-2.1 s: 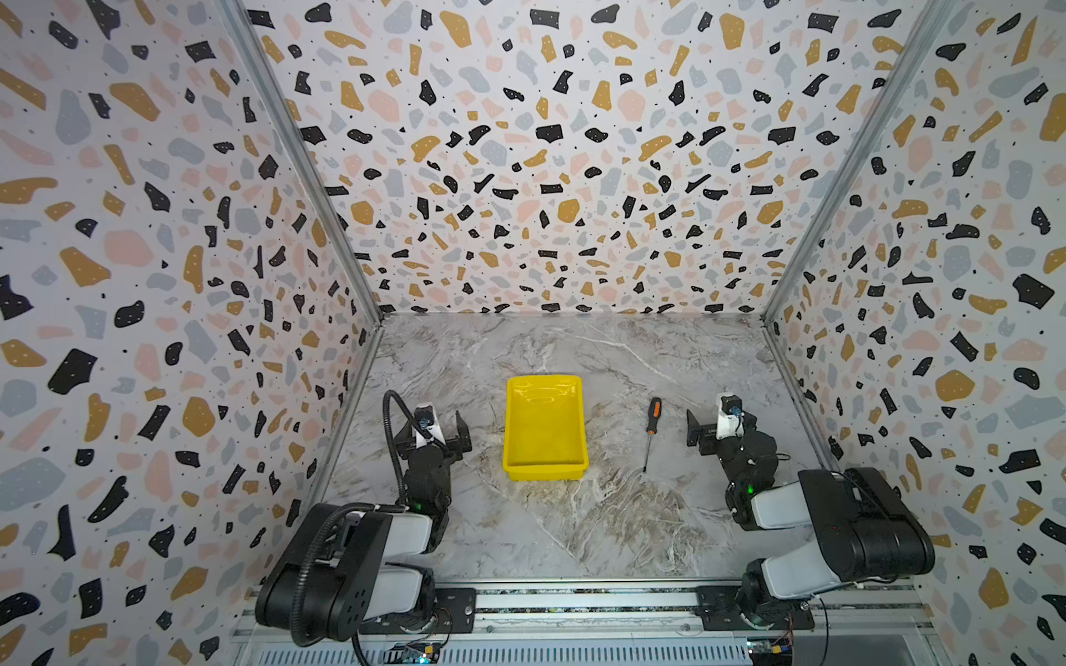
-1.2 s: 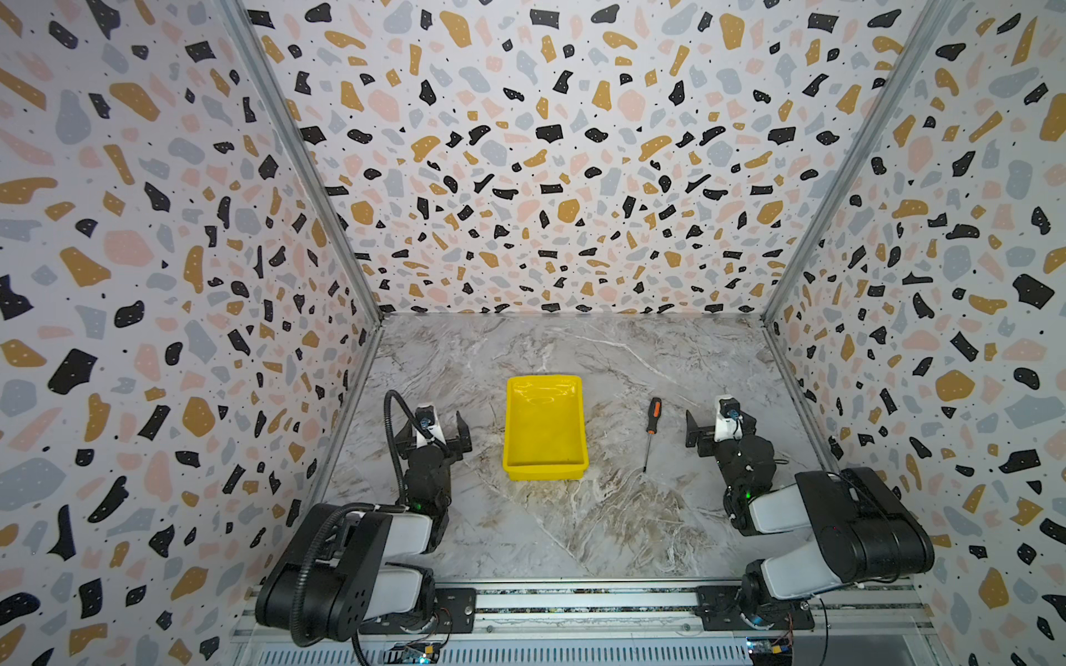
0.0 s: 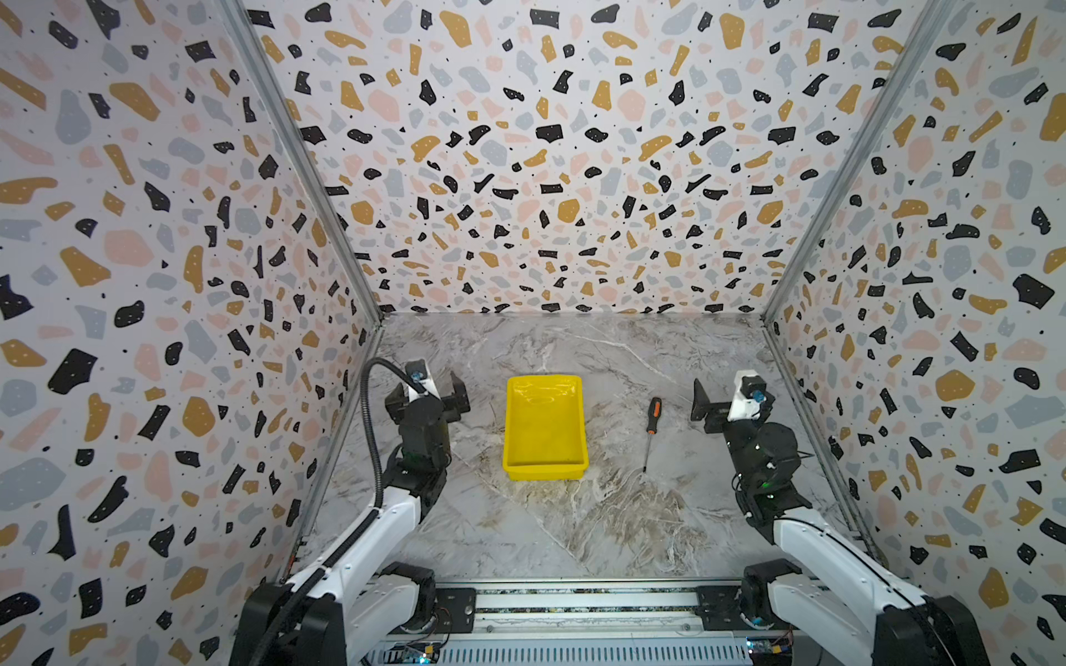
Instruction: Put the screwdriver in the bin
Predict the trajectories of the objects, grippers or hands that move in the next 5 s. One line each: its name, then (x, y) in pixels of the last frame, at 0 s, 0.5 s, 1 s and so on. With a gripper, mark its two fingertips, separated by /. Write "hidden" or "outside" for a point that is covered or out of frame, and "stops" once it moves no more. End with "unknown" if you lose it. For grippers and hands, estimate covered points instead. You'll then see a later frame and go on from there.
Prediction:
left gripper: (401, 380)/(453, 371) (410, 431)/(458, 418) (397, 442)/(442, 421) (393, 458)/(434, 437) (382, 465)/(420, 440) stops
right gripper: (696, 378)/(748, 380) (723, 430)/(765, 441) (715, 442)/(755, 454) (724, 443)/(759, 461) (717, 439)/(749, 458) (680, 421)/(695, 442) (654, 408)/(654, 428) stops

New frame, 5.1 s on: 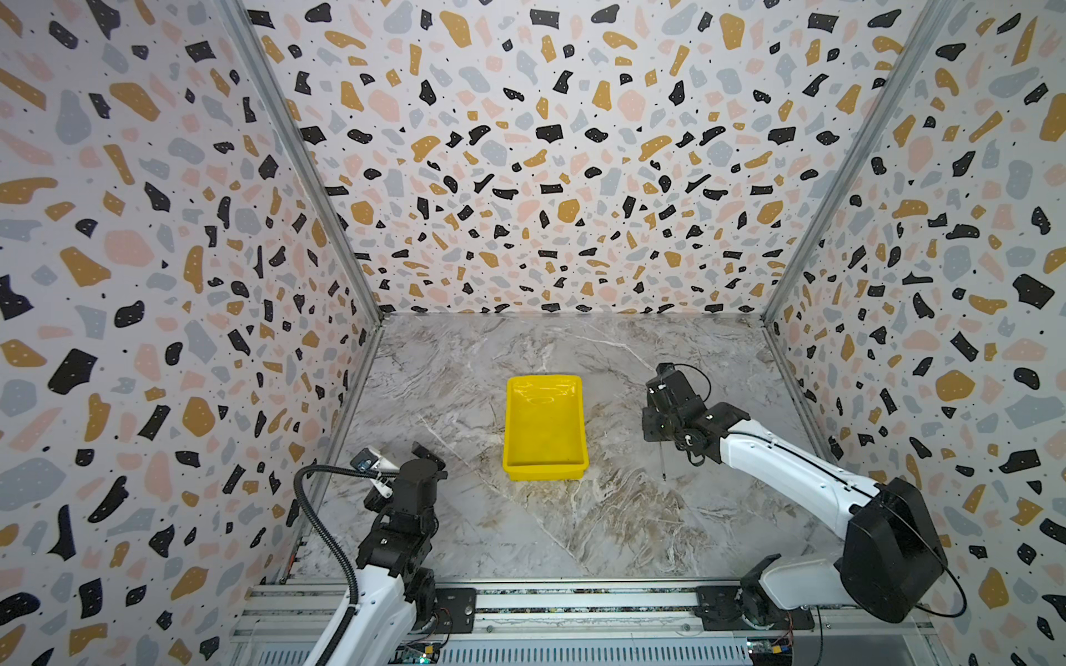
screwdriver with black and orange handle: (658, 436) (571, 400) (545, 413) (540, 417) (539, 421) stops
right gripper: (648, 411)/(648, 430) (568, 386)/(568, 403) (543, 393)/(543, 408) (538, 398)/(538, 413) (537, 403)/(536, 418) (544, 395)/(540, 416) (600, 399)/(609, 411) (669, 399)/(697, 404) (692, 393)/(728, 399) (700, 400)/(741, 406) (703, 404)/(749, 410)

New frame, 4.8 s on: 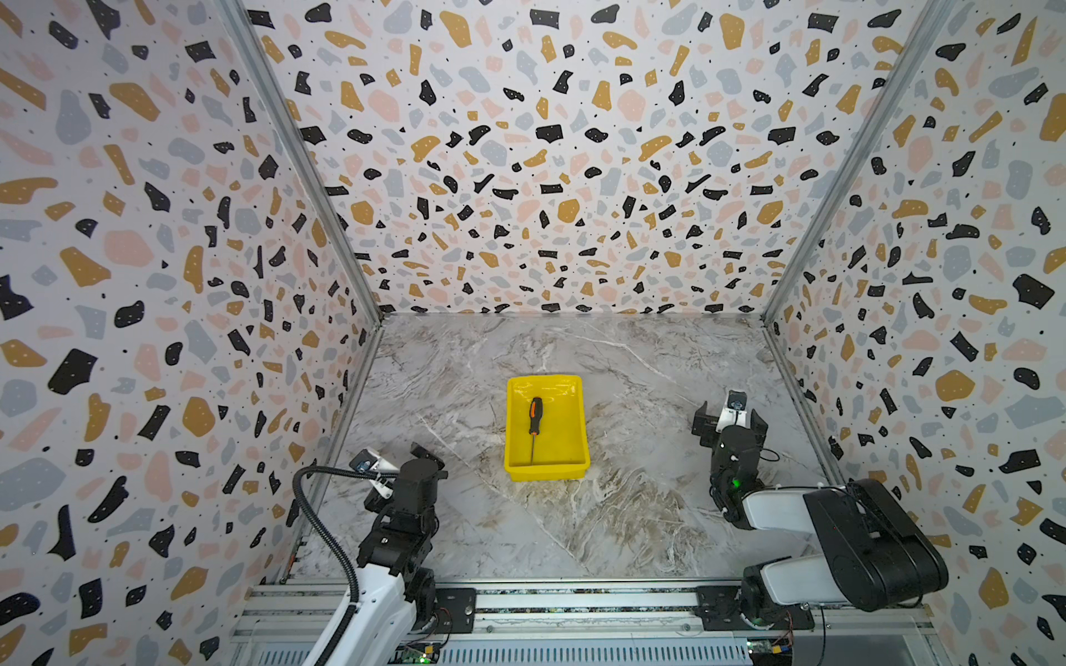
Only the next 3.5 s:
left gripper: (380, 470)/(415, 445) (381, 469)/(417, 444) (383, 466)/(421, 443) (386, 431)/(431, 403) (391, 428)/(436, 411) (400, 422)/(446, 409) (414, 423)/(459, 419) (418, 418)/(465, 415)

